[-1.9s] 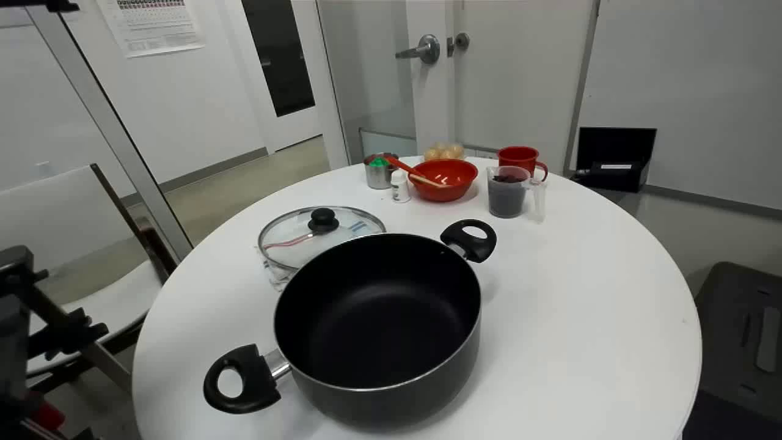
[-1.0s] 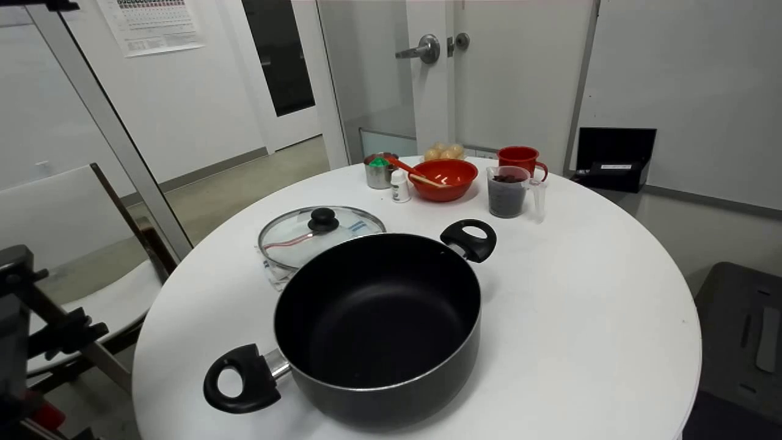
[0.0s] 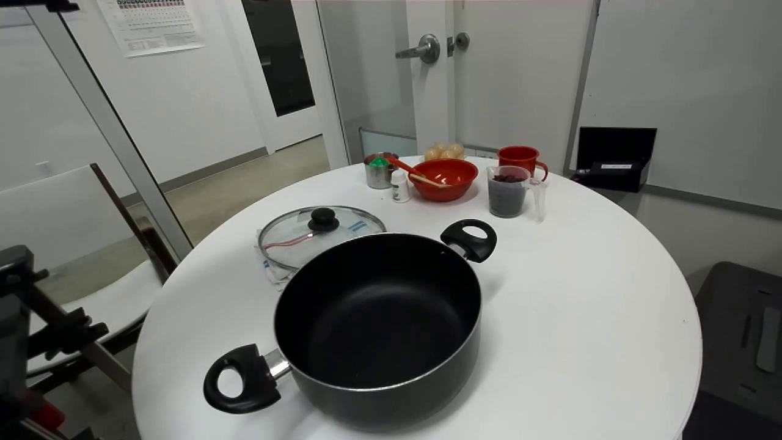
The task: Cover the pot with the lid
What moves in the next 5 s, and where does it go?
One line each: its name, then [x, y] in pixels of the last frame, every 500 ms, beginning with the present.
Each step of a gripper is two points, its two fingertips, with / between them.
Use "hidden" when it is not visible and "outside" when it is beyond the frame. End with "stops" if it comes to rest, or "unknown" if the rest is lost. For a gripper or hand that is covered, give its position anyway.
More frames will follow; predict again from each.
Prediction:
gripper: outside/[266, 2] [356, 52]/[309, 61] [355, 103]/[312, 104] [354, 112]/[312, 113] [346, 147]/[306, 145] [337, 172]/[300, 168] [329, 196]/[295, 189] [328, 214]/[295, 205] [334, 221]/[302, 212] [335, 226]/[310, 219] [336, 221]/[319, 216]

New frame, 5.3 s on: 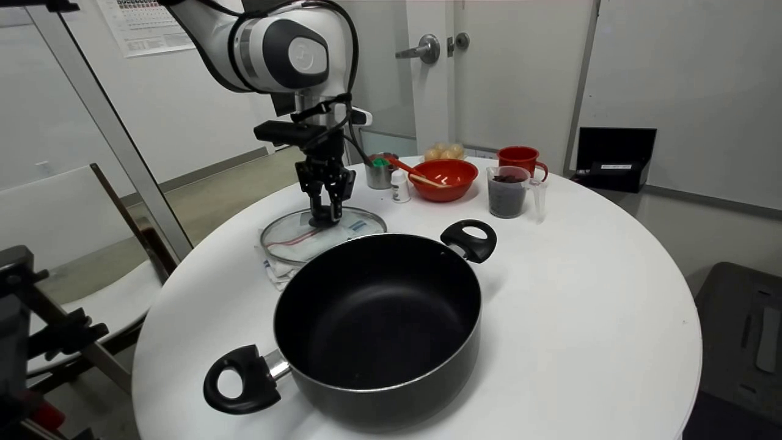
glass lid with black knob: [324, 233] [320, 224] [321, 219] [321, 212] [327, 228] [332, 246] [339, 262] [347, 274] [358, 279] [368, 285] [374, 292]
gripper: [335, 220]/[318, 215] [329, 207]/[312, 203] [331, 202]/[315, 198] [330, 192]/[315, 188] [328, 202]/[314, 196] [338, 228]/[325, 218] [343, 242]/[333, 227] [353, 254]/[343, 235] [362, 261]/[353, 240] [374, 263]/[364, 241] [381, 270]/[372, 246]

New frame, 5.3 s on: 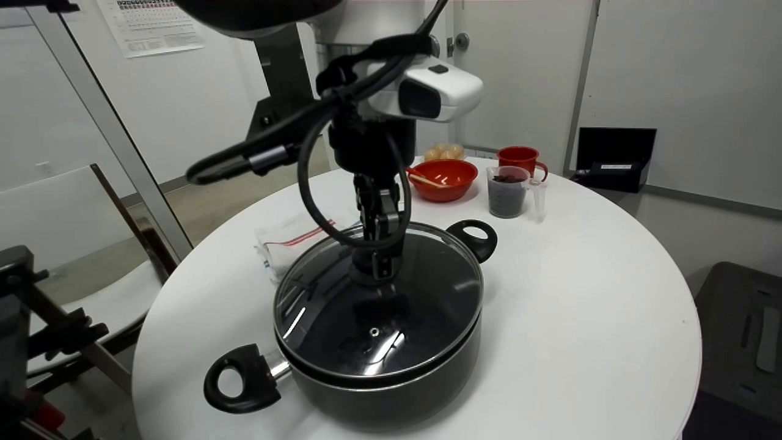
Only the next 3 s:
glass lid with black knob: [379, 297] [380, 301] [382, 304] [382, 310] [381, 316] stops
gripper: [383, 277]/[373, 253] [384, 281]/[375, 255] [385, 285]/[377, 258] [387, 289]/[379, 262] [386, 296]/[379, 268] [385, 297]/[375, 262] [371, 265]/[355, 226]

